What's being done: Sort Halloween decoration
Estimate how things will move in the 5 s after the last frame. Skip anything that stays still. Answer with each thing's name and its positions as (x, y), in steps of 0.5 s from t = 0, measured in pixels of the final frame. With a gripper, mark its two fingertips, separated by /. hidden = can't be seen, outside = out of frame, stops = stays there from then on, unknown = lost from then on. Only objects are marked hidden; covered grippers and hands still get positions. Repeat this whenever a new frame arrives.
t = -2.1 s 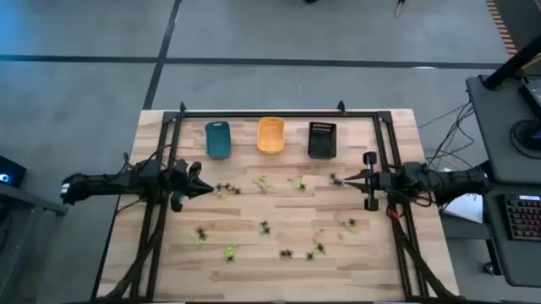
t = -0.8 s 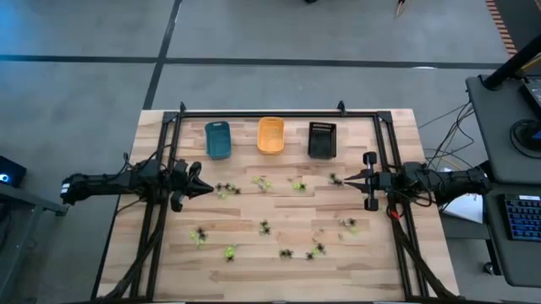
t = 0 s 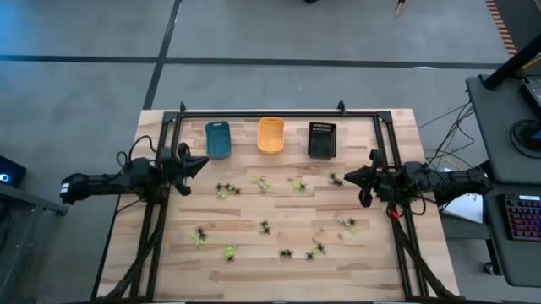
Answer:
robot's left gripper: (210, 160)/(210, 160) (222, 167)/(222, 167) (228, 166)/(228, 166) (234, 175)/(234, 175) (241, 189)/(241, 189) (252, 205)/(252, 205) (268, 216)/(268, 216) (263, 198)/(263, 198) (264, 181)/(264, 181) stops
robot's right gripper: (341, 181)/(341, 180) (343, 184)/(343, 183) (334, 177)/(335, 177) (333, 185)/(333, 185) (332, 178)/(332, 177) (332, 167)/(332, 166) (324, 179)/(324, 178) (317, 190)/(317, 189) (310, 191)/(310, 190) (304, 191)/(306, 185) (302, 192)/(303, 184)

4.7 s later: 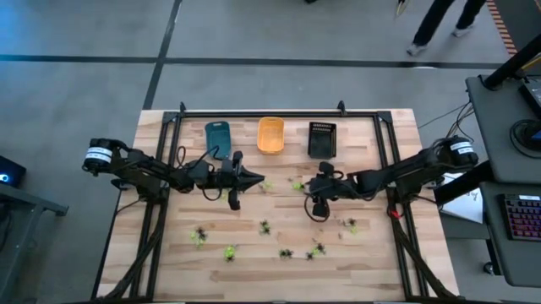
robot's right gripper: (303, 194)/(304, 186) (305, 190)/(306, 182) (308, 186)/(310, 180) (301, 187)/(304, 181) (307, 189)/(309, 183) (305, 183)/(307, 178) (304, 184)/(306, 179) (302, 187)/(304, 182) (303, 186)/(303, 185) (301, 183)/(301, 183) (304, 189)/(304, 187)

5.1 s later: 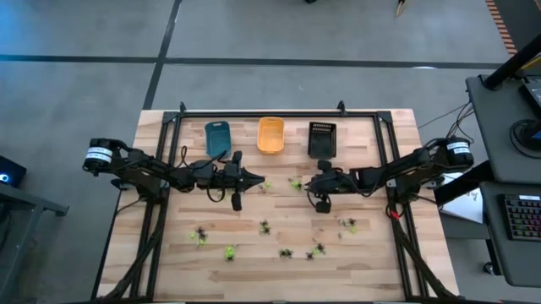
robot's right gripper: (304, 189)/(304, 185) (304, 192)/(304, 183) (303, 189)/(304, 181) (302, 188)/(303, 182) (300, 188)/(301, 183) (300, 187)/(300, 185) (300, 186)/(300, 186) (300, 184)/(300, 184) (292, 187)/(293, 179) (296, 189)/(297, 179) (296, 186)/(297, 183)

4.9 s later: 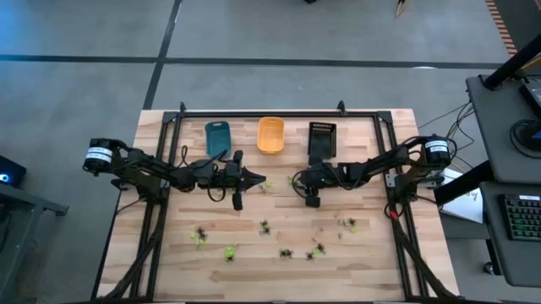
robot's left gripper: (266, 179)/(266, 179) (266, 179)/(266, 179) (266, 179)/(266, 179) (266, 179)/(266, 179) (266, 179)/(266, 179) (266, 179)/(266, 179) (269, 181)/(269, 181) (277, 183)/(277, 183) (279, 182)/(279, 182) (290, 187)/(290, 187) (296, 188)/(296, 188)
robot's right gripper: (296, 187)/(297, 182) (296, 185)/(296, 185) (305, 191)/(305, 191) (300, 186)/(300, 186) (303, 192)/(302, 184) (304, 193)/(302, 184) (303, 193)/(302, 189) (303, 189)/(303, 189) (306, 188)/(306, 188) stops

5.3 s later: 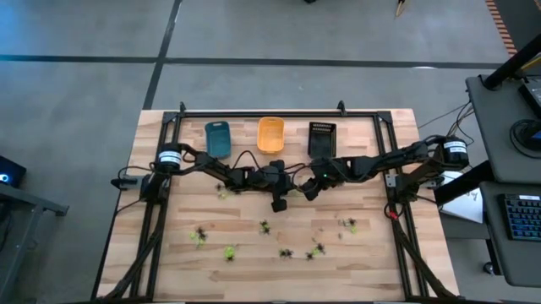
black toy spider: (300, 189) (300, 189) (300, 189) (300, 189) (300, 190) (300, 191) (298, 192) (299, 192) (299, 189) (300, 182) (289, 155)
robot's left gripper: (296, 187)/(296, 187) (298, 189)/(298, 189) (299, 189)/(299, 189) (298, 189)/(298, 189) (298, 189)/(298, 189) (298, 189)/(298, 189) (298, 189)/(298, 189) (298, 189)/(298, 189) (299, 187)/(299, 187) (295, 185)/(295, 185) (273, 176)/(273, 176)
robot's right gripper: (303, 187)/(306, 185) (303, 188)/(308, 185) (302, 187)/(308, 183) (302, 187)/(308, 184) (302, 187)/(307, 184) (300, 191)/(304, 188) (300, 191)/(302, 189) (301, 189)/(301, 189) (300, 186)/(300, 186) (299, 183)/(299, 183) (289, 153)/(289, 153)

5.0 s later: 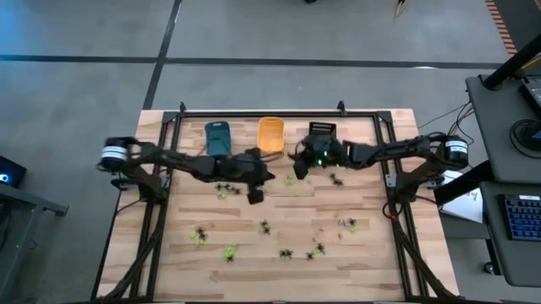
black toy spider: (289, 155) (277, 136) (274, 136) (276, 140) stops
robot's left gripper: (273, 176)/(273, 176) (247, 162)/(247, 162) (241, 161)/(241, 161) (243, 163)/(243, 163) (245, 170)/(245, 170) (248, 181)/(248, 181) (254, 183)/(254, 183) (256, 183)/(256, 183) (265, 186)/(266, 192) stops
robot's right gripper: (289, 153)/(289, 153) (271, 131)/(271, 131) (268, 133)/(268, 132) (270, 134)/(270, 133) (285, 161)/(285, 161) (298, 180)/(298, 179) (297, 184)/(297, 182) (298, 181)/(300, 175) (304, 183)/(305, 176) stops

